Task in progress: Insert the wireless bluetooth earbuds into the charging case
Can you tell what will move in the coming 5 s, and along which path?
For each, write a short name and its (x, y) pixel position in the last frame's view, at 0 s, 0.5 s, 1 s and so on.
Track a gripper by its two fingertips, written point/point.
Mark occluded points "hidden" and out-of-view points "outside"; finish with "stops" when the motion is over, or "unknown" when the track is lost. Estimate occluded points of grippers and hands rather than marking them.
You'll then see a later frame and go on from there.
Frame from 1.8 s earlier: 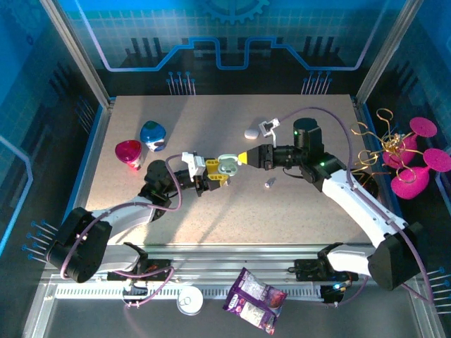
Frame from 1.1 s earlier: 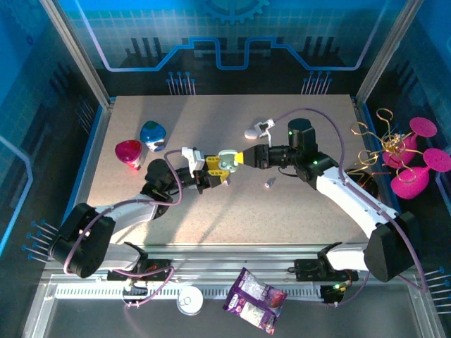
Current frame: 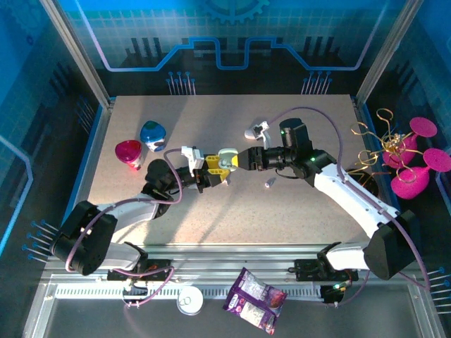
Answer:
green charging case: (228, 160) (228, 161) (228, 163) (228, 162) (228, 161) (227, 158) (233, 150) (210, 157) (202, 161) stops
robot's left gripper: (226, 162)/(228, 169) (227, 162)/(229, 170) (227, 162)/(229, 171) (226, 160)/(228, 168) (226, 159)/(228, 167) (225, 154)/(229, 169) (213, 152)/(225, 176) (182, 152)/(203, 164) (167, 162)/(189, 164) (169, 163)/(190, 164) (177, 163)/(197, 164)
robot's right gripper: (233, 161)/(239, 161) (236, 152)/(245, 149) (235, 150)/(247, 150) (236, 159)/(244, 163) (231, 158)/(233, 163) (231, 156)/(232, 159) (237, 148)/(240, 150) (214, 152)/(217, 153) (202, 159)/(206, 160) (205, 159)/(213, 161) (213, 152)/(228, 152)

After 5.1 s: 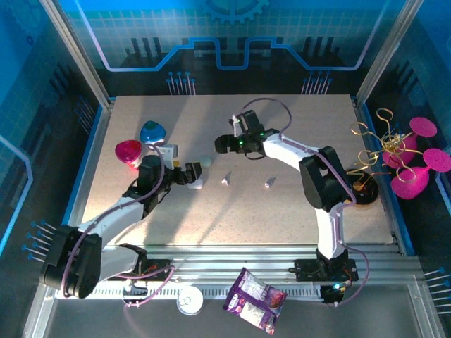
white rectangular charging case: (195, 184) (195, 184) (195, 184) (195, 184) (195, 184) hidden hidden hidden hidden (233, 164) (233, 166)
robot's left gripper: (179, 163)/(199, 164) (192, 161)/(211, 164) (196, 160)/(215, 163) (196, 160)/(215, 163) (185, 166)/(206, 166) (182, 182)/(204, 182) (188, 185)/(205, 186) (191, 184)/(204, 185) (213, 165)/(224, 170) (228, 162)/(237, 172) (230, 162)/(239, 174)
robot's right gripper: (218, 147)/(235, 146) (244, 126)/(260, 122) (239, 134)/(253, 131) (241, 139)/(251, 137) (243, 143)/(257, 139) (239, 142)/(255, 135) (242, 149)/(258, 142) (244, 147)/(260, 142) (251, 155)/(265, 153) (240, 163)/(250, 164) (236, 168)/(241, 168)

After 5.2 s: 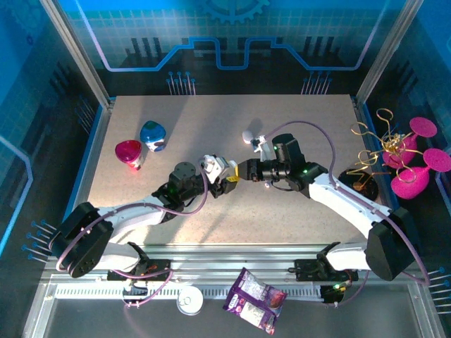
white rectangular charging case: (233, 168) (240, 166) (242, 170) (238, 180) (237, 182) (237, 181) (236, 179) (233, 177) (229, 176) (220, 177) (217, 177)
robot's left gripper: (231, 165)/(239, 176) (230, 162)/(243, 180) (232, 166)/(236, 182) (237, 178)/(236, 188) (237, 182)/(236, 186) (237, 181)/(236, 185) (235, 183)/(235, 187) (232, 178)/(231, 182) (229, 177)/(229, 182) (220, 178)/(221, 183) (215, 180)/(216, 185)
robot's right gripper: (236, 170)/(240, 170) (240, 169)/(243, 169) (248, 170)/(249, 168) (243, 182)/(244, 180) (242, 184)/(243, 179) (239, 184)/(243, 172) (242, 176)/(247, 165) (249, 173)/(257, 159) (262, 169)/(273, 169) (235, 172)/(243, 170) (221, 177)/(229, 174)

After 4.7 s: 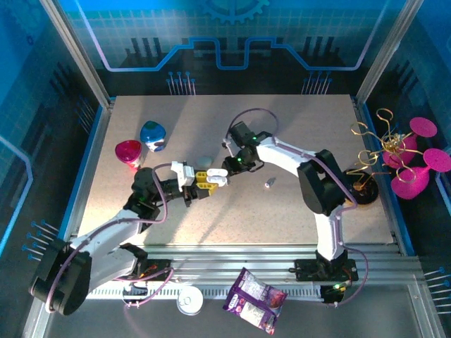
white rectangular charging case: (217, 177) (216, 177) (216, 179) (216, 179) (216, 178) (216, 175) (217, 170) (218, 164) (219, 160) (220, 158) (220, 156)
robot's left gripper: (216, 178)/(217, 183) (215, 180)/(216, 184) (215, 181)/(216, 186) (215, 181)/(216, 186) (215, 181)/(216, 185) (215, 177)/(217, 181) (216, 173)/(219, 177) (219, 167)/(221, 170) (220, 162)/(222, 165) stops
robot's right gripper: (227, 173)/(234, 171) (220, 178)/(229, 174) (219, 184)/(228, 180) (221, 184)/(227, 182) (223, 184)/(228, 182) (232, 170)/(237, 168) (238, 153)/(242, 151) (227, 153)/(232, 150) (224, 156)/(228, 154) (223, 156)/(228, 154) (220, 156)/(229, 151)

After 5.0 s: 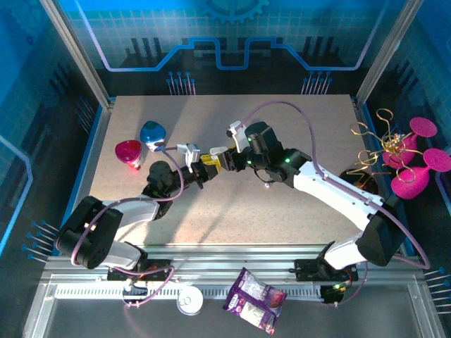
white earbud: (268, 184) (268, 184) (268, 184) (268, 184) (268, 184) (268, 188) hidden (264, 191) (264, 191) (265, 194) (268, 199)
robot's right gripper: (220, 156)/(230, 151) (221, 148)/(237, 140) (256, 151)/(271, 151) (258, 177)/(272, 177) (257, 180)/(271, 180) (259, 189)/(272, 188) (258, 188)/(271, 187) (251, 195)/(264, 193) (251, 183)/(263, 180) (254, 191)/(265, 189) (260, 197)/(270, 195)

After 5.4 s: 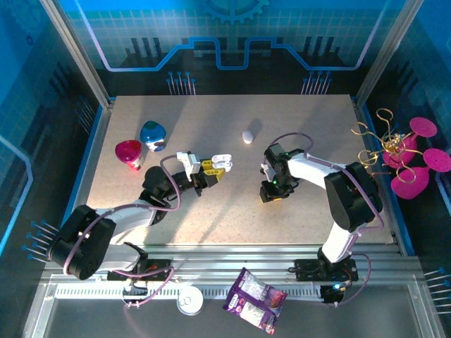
white rectangular charging case: (222, 163) (222, 163) (222, 163) (223, 163) (225, 164) (229, 164) (232, 165) stops
white earbud: (228, 165) (228, 165) (228, 165) (228, 166) (230, 166) (233, 165) hidden hidden hidden hidden (239, 166)
white earbud: hidden (270, 199) (270, 199) (269, 197) (263, 185) (247, 169) hidden hidden hidden hidden (231, 166)
robot's left gripper: (222, 165)/(224, 169) (222, 165)/(224, 169) (222, 165)/(224, 169) (223, 165)/(224, 170) (224, 166)/(226, 169) (229, 167)/(231, 170) (232, 169)/(234, 172) stops
robot's right gripper: (266, 201)/(273, 199) (268, 196)/(275, 196) (267, 197)/(272, 197) (269, 197)/(271, 197) (266, 180)/(268, 179) (248, 163)/(250, 162) (235, 160)/(236, 158) (231, 162)/(233, 160) (230, 162)/(232, 161) (226, 166)/(232, 161) (241, 147)/(256, 142)

